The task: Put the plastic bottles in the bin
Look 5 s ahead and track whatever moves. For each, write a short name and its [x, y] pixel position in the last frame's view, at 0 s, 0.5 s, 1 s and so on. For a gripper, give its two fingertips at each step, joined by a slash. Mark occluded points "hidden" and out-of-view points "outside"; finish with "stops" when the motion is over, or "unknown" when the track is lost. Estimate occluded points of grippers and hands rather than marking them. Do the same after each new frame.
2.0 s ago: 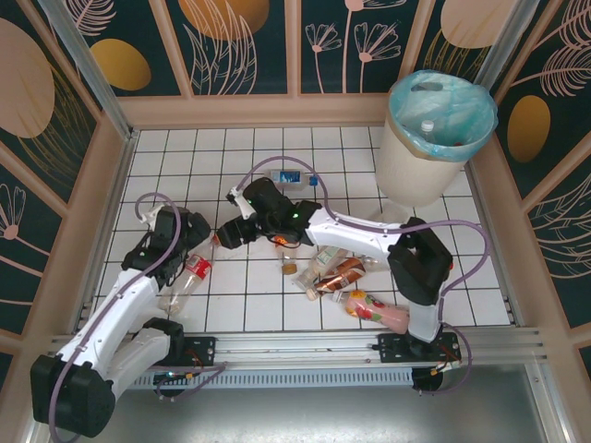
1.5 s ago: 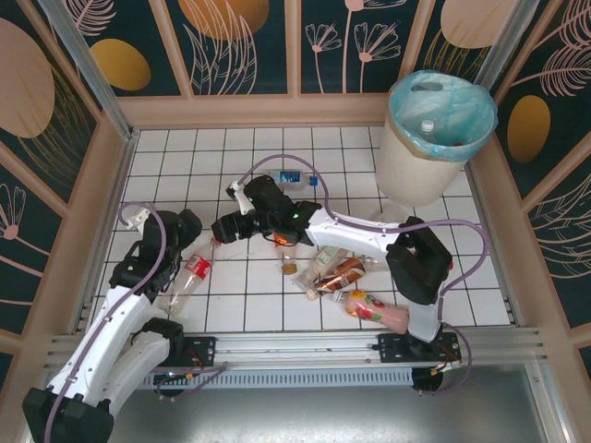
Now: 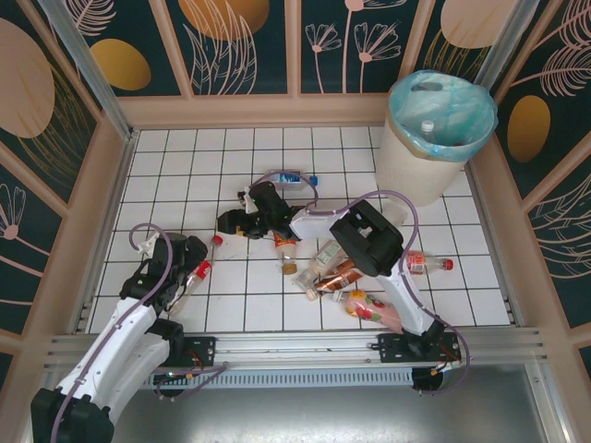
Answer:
clear bottle with red label: [189, 280] [189, 280] [192, 280] [197, 276] [210, 258] [224, 239] [264, 215] [344, 181] [423, 148] [433, 147] [429, 149]
robot's left gripper: [175, 265]/[195, 245] [176, 266]/[197, 246] [179, 267]/[200, 248] [180, 267]/[200, 248] [173, 244]/[195, 225] [147, 220]/[172, 200] [161, 201]/[184, 186] [254, 143]/[281, 141] [266, 165]/[293, 167] [259, 178]/[288, 179] [259, 175]/[288, 177]
robot's right gripper: [218, 228]/[233, 231] [210, 238]/[223, 241] [209, 239]/[221, 243] [214, 240]/[219, 243] [223, 224]/[228, 226] [233, 201]/[238, 201] [282, 137]/[289, 136] [447, 43]/[458, 44] [469, 109]/[478, 112] [455, 122]/[464, 124] [442, 127]/[450, 128]

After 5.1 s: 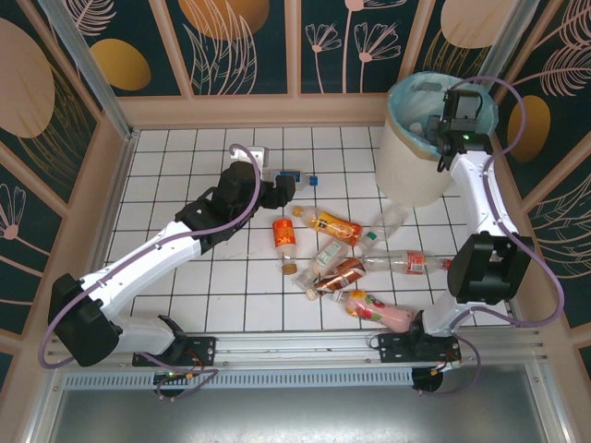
robot's left gripper: [259, 175]/[288, 177] [255, 173]/[286, 175] [250, 187]/[281, 186] [246, 206]/[275, 203] [246, 218]/[273, 212] [248, 233]/[274, 228] [240, 224]/[268, 221] [225, 194]/[258, 198] [206, 195]/[243, 200] [217, 199]/[252, 206] [220, 203]/[255, 210]
robot's right gripper: [436, 127]/[452, 129] [426, 112]/[462, 119] [359, 149]/[393, 146] [305, 211]/[332, 199] [310, 224]/[330, 217] [312, 242]/[333, 236] [327, 267]/[351, 258] [310, 268]/[332, 252] [300, 262]/[322, 246] [345, 297]/[367, 284] [333, 301]/[352, 287]

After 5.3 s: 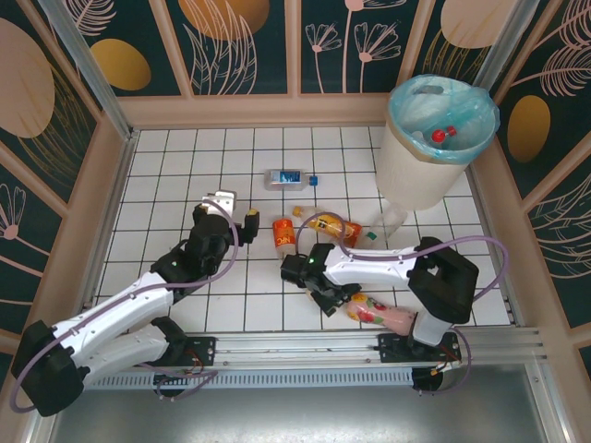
clear bottle with red label: [430, 150] [430, 150] [430, 150] [430, 150] hidden [430, 150] [430, 150] [422, 148] [415, 146] stops
pink fruit-label bottle: [378, 312] [378, 312] [376, 308] [358, 243] [404, 129] [464, 117] [477, 122] [459, 133] [454, 133] [449, 140] [446, 142]
robot's left gripper: [216, 204]/[251, 210] [211, 206]/[246, 210] [210, 204]/[245, 207] [219, 172]/[254, 175] [258, 150]/[287, 155] [279, 150]/[307, 156] [286, 156]/[314, 162] [293, 156]/[321, 163] [290, 152]/[319, 158] [288, 154]/[317, 160] [284, 155]/[314, 161]
robot's right gripper: [335, 305]/[351, 291] [335, 304]/[346, 294] [334, 293]/[342, 285] [325, 199]/[336, 194] [394, 68]/[409, 69] [517, 33]/[531, 41] [494, 63]/[507, 69] [451, 108]/[462, 112] [458, 85]/[469, 88] [449, 108]/[460, 111] [445, 113]/[455, 116]

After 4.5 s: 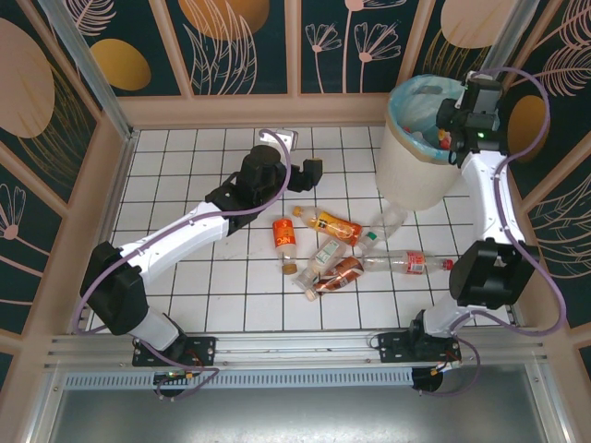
brown coffee bottle: [336, 278] [336, 278] [336, 278] [336, 278] [336, 278] [336, 278] [336, 278] [336, 278] [338, 281] [340, 287] [342, 293]
robot's left gripper: [288, 154]/[317, 160] [284, 155]/[314, 161] [283, 155]/[313, 161] [277, 153]/[309, 158] [270, 170]/[301, 175] [279, 188]/[306, 195] [333, 203]/[355, 222] [340, 202]/[362, 222] [341, 199]/[363, 220] [344, 198]/[366, 216] [347, 188]/[370, 206]
robot's right gripper: [449, 108]/[460, 111] [445, 113]/[455, 116] [438, 111]/[458, 117] [423, 93]/[448, 99] [343, 176]/[364, 174] [402, 207]/[420, 224] [444, 229]/[454, 253] [453, 238]/[455, 264] [457, 247]/[457, 274] [449, 257]/[449, 273] [457, 253]/[457, 262]

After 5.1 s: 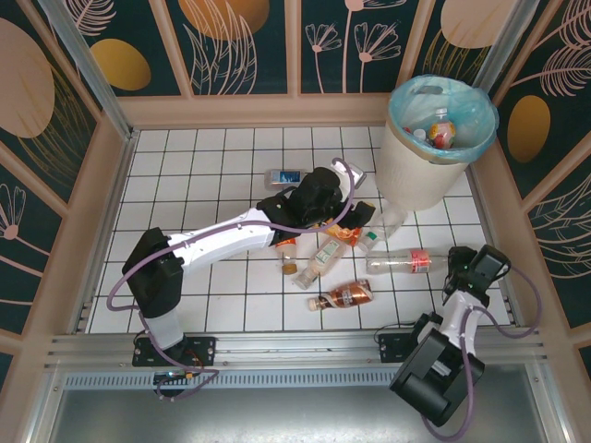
clear bottle with red label: [409, 261] [406, 258] [406, 243] [401, 237] [400, 206] [415, 149] [423, 116] [423, 116] [422, 116] [420, 117] [414, 122]
brown coffee bottle: [343, 296] [344, 314] [344, 321] stops
robot's left gripper: [347, 188]/[370, 205] [343, 185]/[366, 203] [334, 178]/[359, 198] [315, 164]/[344, 181] [310, 161]/[340, 174] [321, 172]/[349, 184] [322, 178]/[350, 193] [322, 180]/[349, 199] [320, 185]/[346, 204] stops
robot's right gripper: [457, 251]/[457, 260] [457, 240]/[459, 249] [457, 210]/[461, 219] [450, 192]/[456, 199] [440, 152]/[447, 157] [467, 99]/[477, 105] [490, 16]/[501, 22] [487, 24]/[500, 28] [455, 44]/[467, 46] [437, 66]/[447, 67] [427, 78]/[438, 79]

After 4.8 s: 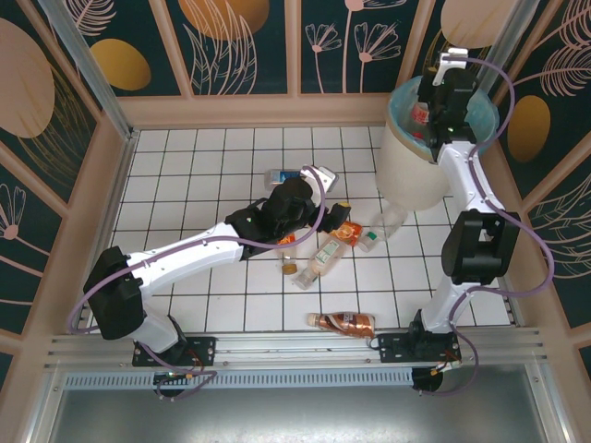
brown coffee bottle: [343, 323] [343, 323] [343, 324] [343, 325] [343, 326] [344, 335] [346, 342] [348, 342] [347, 339] [344, 334] [341, 328]
robot's left gripper: [318, 185]/[345, 203] [313, 186]/[341, 204] [306, 180]/[336, 198] [267, 197]/[296, 224] [243, 233]/[263, 269] [228, 236]/[248, 271] stops
robot's right gripper: [434, 71]/[445, 72] [416, 91]/[436, 92] [425, 47]/[458, 52] [323, 187]/[346, 175] [296, 300]/[307, 276] [311, 322]/[316, 299] [317, 328]/[320, 306] [322, 332]/[324, 310] [315, 329]/[322, 307] [317, 329]/[329, 314] [321, 312]/[328, 305]

